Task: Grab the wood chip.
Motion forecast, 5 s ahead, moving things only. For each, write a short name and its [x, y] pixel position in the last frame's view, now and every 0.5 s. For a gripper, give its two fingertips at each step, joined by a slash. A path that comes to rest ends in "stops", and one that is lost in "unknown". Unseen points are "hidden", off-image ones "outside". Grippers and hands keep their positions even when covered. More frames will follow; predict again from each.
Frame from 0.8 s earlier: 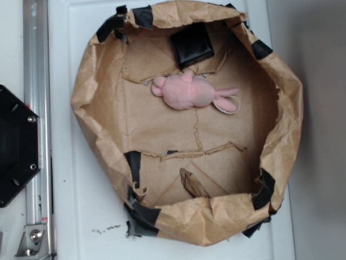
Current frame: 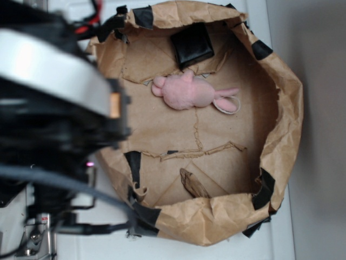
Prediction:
brown wood chip: [197, 189] [197, 189] [197, 189] [197, 189] [197, 189] [197, 189] hidden hidden hidden hidden [204, 191]
black robot gripper: [81, 92]/[81, 146] [125, 99]/[142, 142] [169, 106]/[203, 137] [178, 146]/[218, 169] [180, 144]/[219, 168] [198, 114]/[236, 138] [191, 141]/[229, 163] [185, 168]/[222, 189] [186, 176]/[219, 195] [192, 182]/[213, 194] [203, 134]/[232, 154]

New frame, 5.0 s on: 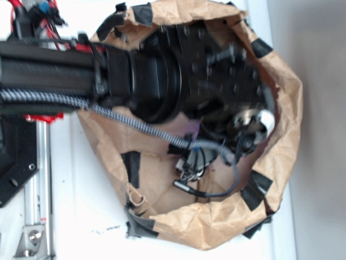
brown wood chip: [204, 191] [204, 191] hidden hidden hidden [225, 166] [225, 166] [225, 166] [225, 166] [225, 166] [218, 164]
black robot gripper: [203, 134]/[232, 154] [189, 160]/[224, 181] [187, 170]/[223, 192] [189, 175]/[223, 194] [196, 177]/[218, 187] [194, 135]/[224, 139] [184, 118]/[219, 127] [184, 127]/[218, 135] [211, 164]/[238, 150] [216, 171]/[232, 154] [212, 170]/[221, 155]

